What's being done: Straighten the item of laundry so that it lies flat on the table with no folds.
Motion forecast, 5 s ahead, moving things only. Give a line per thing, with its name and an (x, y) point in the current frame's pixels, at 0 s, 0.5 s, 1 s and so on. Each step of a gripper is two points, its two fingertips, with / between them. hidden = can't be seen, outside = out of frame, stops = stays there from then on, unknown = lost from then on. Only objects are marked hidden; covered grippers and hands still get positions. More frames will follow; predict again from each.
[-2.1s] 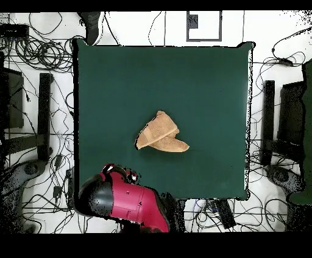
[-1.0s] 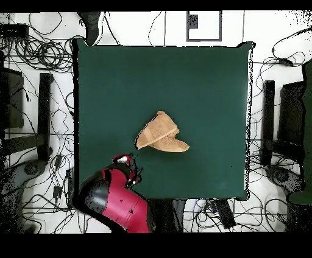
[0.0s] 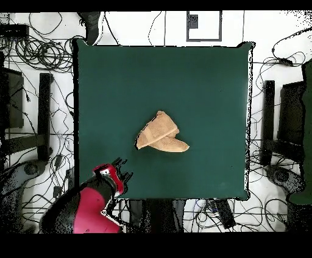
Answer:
robot gripper: (123, 159)/(132, 173) (131, 154)/(140, 168) (139, 148)/(148, 162) (137, 147)/(146, 160) (141, 144)/(149, 156) (140, 147)/(148, 159) (123, 149)/(131, 161) (119, 149)/(128, 160) (123, 145)/(132, 158) (128, 144)/(137, 157) (131, 145)/(139, 157)

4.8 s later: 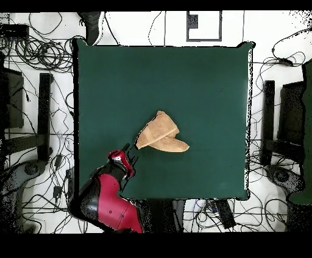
robot gripper: (129, 144)/(137, 157) (135, 145)/(142, 157) (140, 148)/(147, 159) (139, 149)/(145, 160) (134, 145)/(141, 158) (128, 140)/(137, 152) (134, 139)/(142, 151) (136, 140)/(144, 152) (137, 142)/(144, 154) (138, 144)/(144, 155) (134, 143)/(140, 154)

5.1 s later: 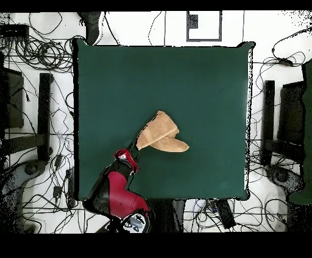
tan towel: (161, 134) (161, 134) (161, 134) (162, 134) (162, 134) (163, 134) (162, 135) (154, 142) (140, 149) (133, 152) (148, 140)
robot gripper: (133, 143)/(139, 153) (131, 143)/(138, 153) (131, 142)/(138, 153) (134, 142)/(140, 152) (138, 146)/(141, 150) (139, 147)/(141, 150) (138, 147)/(140, 150) (124, 147)/(127, 152) (108, 161)/(111, 166) (102, 166)/(105, 171) (135, 151)/(139, 153)

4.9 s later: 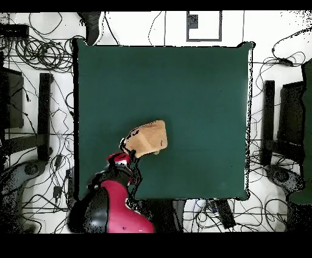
tan towel: (147, 140) (154, 140) (183, 147) (199, 148) (201, 149) (205, 154) (209, 167) (190, 169) (188, 183) (193, 206) (181, 196)
robot gripper: (130, 150)/(134, 152) (156, 154)/(160, 156) (214, 154)/(218, 155) (229, 157)/(234, 158) (229, 159)/(234, 160) (228, 169)/(233, 169) (214, 192)/(219, 192) (184, 199)/(189, 200) (185, 210)/(191, 210) outside outside

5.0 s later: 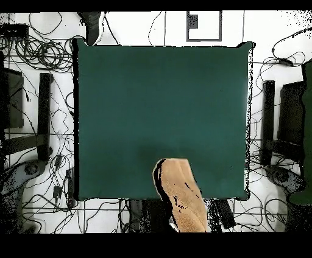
tan towel: (181, 196) (190, 193) (186, 171) (175, 188) (176, 184) (188, 149) (187, 140) (192, 115) (232, 105) (210, 106) (206, 109)
robot gripper: outside (200, 221)/(206, 221) (195, 195)/(200, 196) (191, 200)/(196, 201) (190, 196)/(195, 197) (198, 163)/(203, 165) (197, 150)/(203, 151) (219, 125)/(226, 127) (226, 122)/(234, 123) (212, 120)/(219, 120) (204, 117)/(211, 118)

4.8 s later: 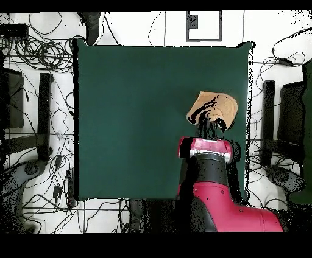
tan towel: (213, 110) (196, 109) (185, 108) (188, 109) (183, 113) (177, 119) (173, 129) (169, 136) (166, 142) (157, 151) (140, 160)
robot gripper: (206, 118)/(213, 119) (201, 114)/(208, 115) (197, 109)/(204, 110) (188, 106)/(195, 107) (166, 122)/(172, 124) (151, 141)/(157, 144) (143, 153)/(149, 156) (138, 160)/(144, 164) (137, 173)/(141, 177) (128, 184)/(131, 190) (107, 189)/(110, 194)

